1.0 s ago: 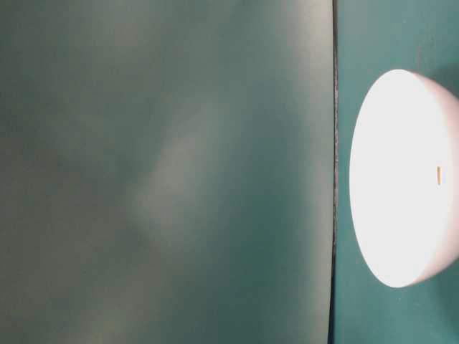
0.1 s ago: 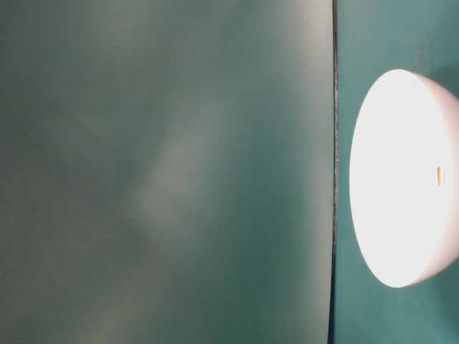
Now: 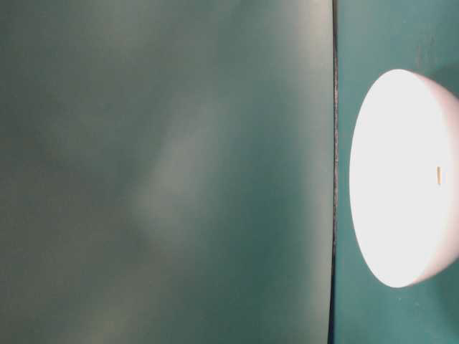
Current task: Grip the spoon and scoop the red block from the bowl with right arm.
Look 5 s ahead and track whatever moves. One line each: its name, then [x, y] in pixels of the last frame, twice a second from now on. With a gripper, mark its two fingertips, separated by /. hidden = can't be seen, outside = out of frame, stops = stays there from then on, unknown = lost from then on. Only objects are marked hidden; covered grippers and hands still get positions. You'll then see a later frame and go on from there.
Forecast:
pink plastic spoon: hidden hidden hidden hidden hidden hidden [346, 77] [349, 93] [383, 93] [400, 114] [377, 141]
small red block: [445, 176] [445, 176] [445, 176] [445, 176] [445, 176] [445, 176] [445, 176] [445, 176] [445, 176] [445, 197] [412, 215]
black robot gripper: outside outside outside outside outside outside outside [295, 44]/[305, 36] [327, 63]/[330, 57] [356, 83]/[359, 77] [335, 105]/[340, 98]

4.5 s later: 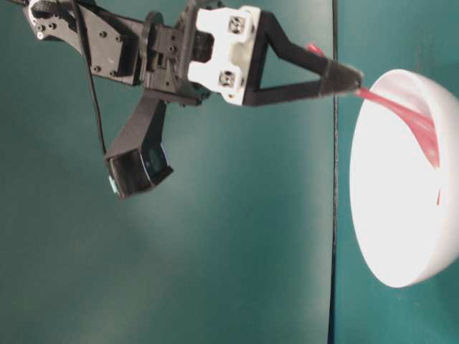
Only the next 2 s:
pink plastic spoon: [401, 115] [376, 143] [350, 170] [209, 142] [93, 131]
small red block: [445, 199] [409, 216] [373, 233] [209, 196] [84, 186]
black robot gripper: [358, 85]/[361, 79] [333, 106]/[338, 99] [308, 127]/[315, 119] [176, 83]/[192, 78] [65, 63]/[85, 63]

